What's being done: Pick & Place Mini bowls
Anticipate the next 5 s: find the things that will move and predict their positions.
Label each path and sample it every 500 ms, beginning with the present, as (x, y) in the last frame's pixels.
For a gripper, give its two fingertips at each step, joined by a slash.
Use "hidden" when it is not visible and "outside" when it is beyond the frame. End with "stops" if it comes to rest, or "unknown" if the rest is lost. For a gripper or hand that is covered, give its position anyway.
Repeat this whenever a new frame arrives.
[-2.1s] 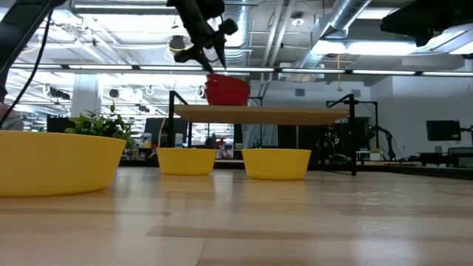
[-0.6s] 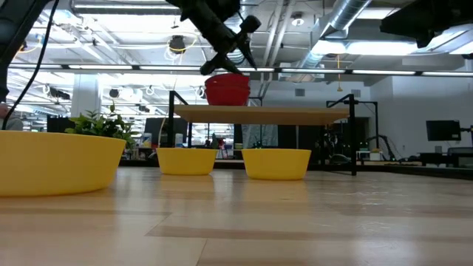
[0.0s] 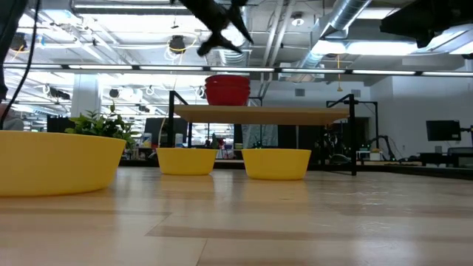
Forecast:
robot's left gripper: (245, 54)/(253, 44) (216, 19)/(225, 4) (156, 20)/(169, 1) (133, 26)/(145, 5) (125, 36)/(136, 15) (126, 35)/(137, 14) (121, 53)/(133, 34) (86, 90)/(99, 75) (63, 100)/(75, 90) (48, 126)/(60, 116) (39, 138)/(51, 130)

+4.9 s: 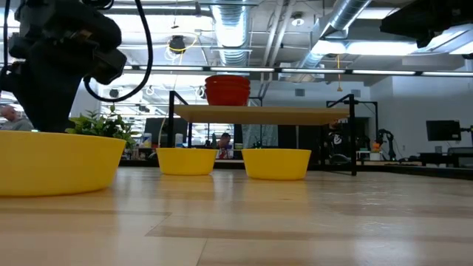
yellow mini bowl: (49, 163) (49, 163) (49, 163) (55, 154) (74, 128) (149, 45) (209, 0) hidden hidden (289, 8) (284, 30)
robot's left gripper: (43, 133)/(55, 124) (37, 150)/(49, 141) (37, 156)/(46, 150) (43, 152)/(43, 152) (50, 146)/(50, 145) (131, 74)/(131, 74) (197, 0)/(197, 0) outside outside (268, 2)/(268, 1) (264, 27)/(264, 27)
robot's right gripper: (381, 24)/(379, 30) (381, 24)/(379, 30) (381, 24)/(379, 30) (381, 24)/(379, 29) (380, 12)/(378, 18) (378, 4)/(376, 13) (365, 3)/(364, 12) (362, 4)/(361, 13) (362, 3)/(361, 12) outside/(357, 2) (329, 4)/(338, 10)

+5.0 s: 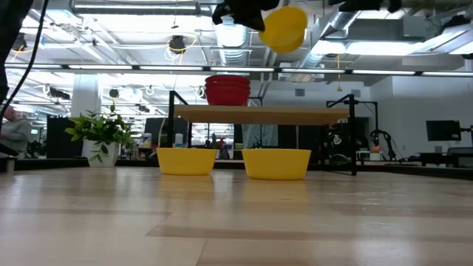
yellow mini bowl: (284, 30) (288, 25) (292, 22) (294, 23) (296, 22) (297, 18) (302, 36) (303, 45) (294, 68) (290, 85) (289, 93)
robot's left gripper: (264, 27)/(264, 27) (268, 23)/(268, 23) (272, 18)/(272, 17) (273, 16)/(273, 16) (273, 15)/(274, 14) (267, 8)/(278, 3) outside outside (190, 7)/outside stops
robot's right gripper: (329, 4)/(338, 10) (312, 7)/(324, 11) (308, 11)/(320, 15) (310, 12)/(315, 14) (314, 14)/(314, 14) (313, 17)/(313, 17) (313, 38)/(313, 38) (312, 55)/(312, 55) (301, 72)/(301, 72) (299, 93)/(299, 93) (297, 96)/(297, 96)

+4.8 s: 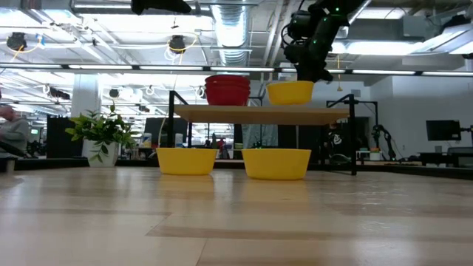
robot's left gripper: (192, 10)/outside (193, 9)/outside (194, 7)/outside (194, 6)/outside (195, 6)/outside (195, 6)/outside (195, 6)/outside (195, 6)/outside (188, 19)/(195, 1) (164, 35)/(166, 15) (148, 48)/(147, 28)
robot's right gripper: (297, 96)/(297, 96) (295, 95)/(295, 95) (294, 100)/(294, 100) (295, 101)/(295, 101) (297, 101)/(298, 102) (296, 101)/(298, 102) (297, 98)/(300, 100) (307, 87)/(309, 89) (310, 51)/(311, 54) (319, 17)/(319, 23) (313, 17)/(313, 24)

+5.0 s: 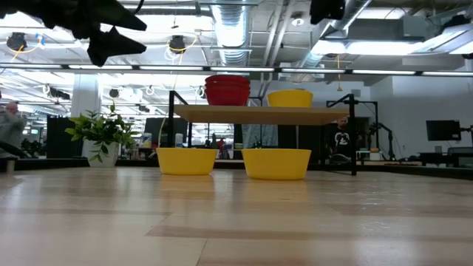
yellow mini bowl: (276, 164) (276, 164) (276, 164) (276, 164) (276, 164) (276, 164) (276, 164) (276, 164) (274, 156) (282, 59) (296, 18)
robot's left gripper: (148, 48)/(147, 28) (141, 45)/(133, 22) (134, 38)/(120, 10) (134, 38)/(120, 10) (135, 36)/(119, 10) (130, 25)/outside (126, 20)/outside stops
robot's right gripper: (313, 17)/(313, 24) (319, 55)/(322, 60) (325, 99)/(332, 102) (307, 114)/(315, 117) (303, 118)/(315, 122) (295, 127)/(317, 133) (296, 155)/(319, 159) (301, 164)/(313, 166) (308, 161)/(308, 161) (280, 51)/(280, 51) (306, 29)/(306, 29)

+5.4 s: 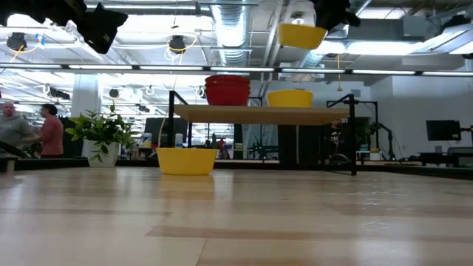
yellow mini bowl: (301, 36) (291, 66) (288, 84) (289, 85) (290, 84) (290, 84) (291, 93) (291, 93) (287, 87) (290, 90) (290, 92)
robot's right gripper: (314, 40)/(314, 40) (304, 70)/(304, 70) (297, 89)/(297, 89) (300, 89)/(300, 89) (300, 89)/(300, 89) (300, 89)/(300, 89) (299, 88)/(301, 90) (297, 88)/(300, 90) (296, 88)/(296, 88) (298, 88)/(299, 89) (296, 87)/(300, 90)

